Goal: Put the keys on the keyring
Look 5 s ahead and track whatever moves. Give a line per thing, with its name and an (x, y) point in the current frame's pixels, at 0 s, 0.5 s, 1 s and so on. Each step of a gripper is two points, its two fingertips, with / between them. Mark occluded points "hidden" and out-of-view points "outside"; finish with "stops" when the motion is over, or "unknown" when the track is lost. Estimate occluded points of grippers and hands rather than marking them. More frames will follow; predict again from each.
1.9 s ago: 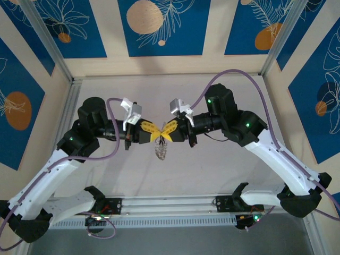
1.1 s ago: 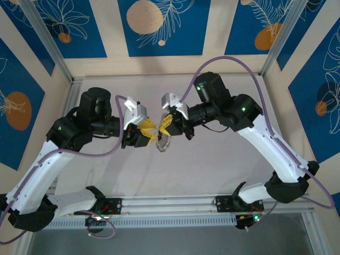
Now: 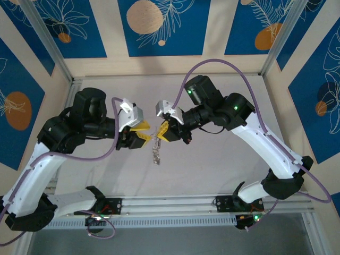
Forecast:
metal keyring plate with small rings: (157, 146) (157, 145) (160, 145) (159, 147) (160, 146) (161, 145) (162, 145) (162, 145) (163, 142) stops
robot's left gripper: (149, 129)/(151, 138) (156, 128)/(156, 135) (156, 128)/(157, 135) (158, 129)/(158, 132) (158, 131)/(158, 132) (156, 133)/(156, 134) (155, 137)/(155, 137) (158, 138)/(158, 138) (159, 138)/(159, 141) (157, 138)/(158, 141) (159, 137)/(159, 137)

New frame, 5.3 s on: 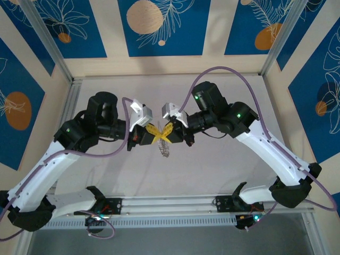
metal keyring plate with small rings: (163, 140) (160, 148) (159, 139) (161, 142) (161, 143) (159, 146) (160, 143) (163, 145) (166, 147) (165, 145) (163, 141)
small black-headed key: (162, 141) (159, 139) (154, 138) (156, 136) (155, 138) (155, 141) (155, 142) (156, 144) (158, 146) (158, 144) (159, 141)
robot's left gripper: (161, 136)/(161, 136) (164, 129)/(164, 129) (164, 125)/(164, 125) (156, 118)/(157, 121) (153, 127)/(154, 132) (159, 128)/(159, 136) (161, 131)/(161, 136) (159, 137)/(159, 138) (159, 139)/(159, 139) (159, 136)/(159, 136) (159, 135)/(159, 135)
robot's right gripper: (162, 138)/(161, 137) (162, 138)/(161, 134) (163, 130)/(163, 130) (164, 128)/(164, 128) (163, 136)/(162, 136) (162, 138)/(162, 137) (162, 138)/(162, 138) (163, 139)/(163, 138) (163, 139)/(163, 139) (163, 137)/(163, 136) (164, 136)/(164, 132)

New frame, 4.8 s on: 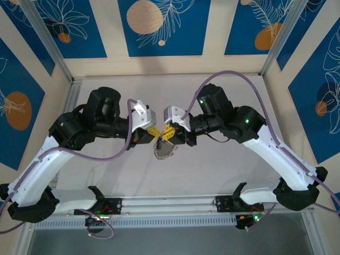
metal keyring plate with small rings: (165, 143) (161, 137) (157, 145) (157, 144) (157, 145) (159, 146) (161, 143) (162, 141) (161, 143) stops
robot's left gripper: (159, 135)/(159, 135) (159, 134)/(159, 134) (157, 134)/(157, 134) (157, 134)/(157, 134) (158, 133)/(158, 133) (159, 132)/(159, 132) (160, 130)/(160, 131) (160, 131)/(160, 131) (152, 130)/(154, 138) (157, 131)/(158, 138) (159, 136)/(159, 136)
robot's right gripper: (164, 137)/(164, 134) (164, 133)/(164, 133) (164, 133)/(164, 132) (160, 136)/(161, 129) (171, 132)/(173, 119) (164, 133)/(164, 123) (162, 136)/(162, 127) (162, 132)/(162, 132) (162, 133)/(162, 133) (160, 137)/(160, 137) (162, 137)/(162, 136)

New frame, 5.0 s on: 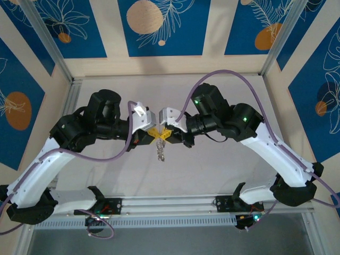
metal keyring plate with small rings: (160, 144) (159, 144) (157, 145) (160, 145) (159, 146) (158, 145) (159, 139) (161, 134) (158, 138) (159, 149) (158, 146)
small black-headed key: (160, 141) (160, 139) (160, 138) (162, 141) (161, 143) (161, 141) (162, 137) (162, 133) (159, 136) (158, 140) (159, 141)
robot's left gripper: (159, 136)/(159, 136) (157, 135)/(157, 135) (158, 134)/(158, 134) (160, 133)/(160, 133) (159, 134)/(159, 134) (159, 135)/(159, 135) (159, 131)/(160, 133) (155, 126)/(157, 137) (155, 130)/(156, 133) (157, 133)/(157, 133) (157, 133)/(157, 133)
robot's right gripper: (162, 137)/(162, 136) (164, 138)/(164, 136) (163, 137)/(163, 137) (162, 139)/(161, 132) (167, 139)/(167, 130) (162, 137)/(162, 131) (162, 131)/(162, 131) (161, 128)/(161, 128) (159, 134)/(158, 134) (159, 136)/(159, 132) (161, 138)/(161, 138)

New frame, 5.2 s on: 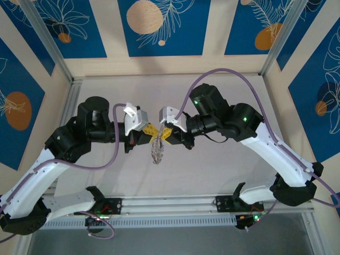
metal keyring plate with small rings: (158, 145) (159, 144) (160, 142) (160, 141) (160, 140) (159, 143) (155, 148) (157, 153) (159, 152) stops
robot's left gripper: (158, 132)/(158, 133) (158, 131)/(158, 131) (158, 129)/(158, 129) (158, 131)/(158, 131) (158, 130)/(158, 130) (159, 129)/(159, 129) (153, 138)/(153, 138) (164, 133)/(164, 133) (150, 122)/(166, 128) (102, 121)/(122, 120) (94, 122)/(112, 121)
robot's right gripper: (162, 138)/(162, 138) (161, 137)/(161, 137) (166, 132)/(166, 132) (169, 128)/(169, 128) (171, 135)/(171, 123) (170, 133)/(173, 121) (185, 126)/(198, 118) (197, 120)/(215, 116) (211, 115)/(231, 116) (224, 120)/(242, 126) (221, 122)/(238, 125)

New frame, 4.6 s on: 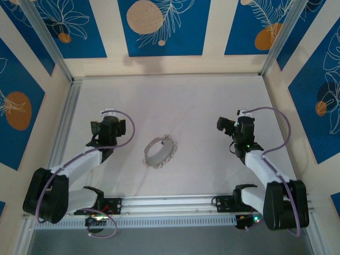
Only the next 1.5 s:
robot's right gripper: (223, 119)/(241, 124) (219, 122)/(236, 124) (218, 118)/(235, 119) (218, 118)/(235, 119)

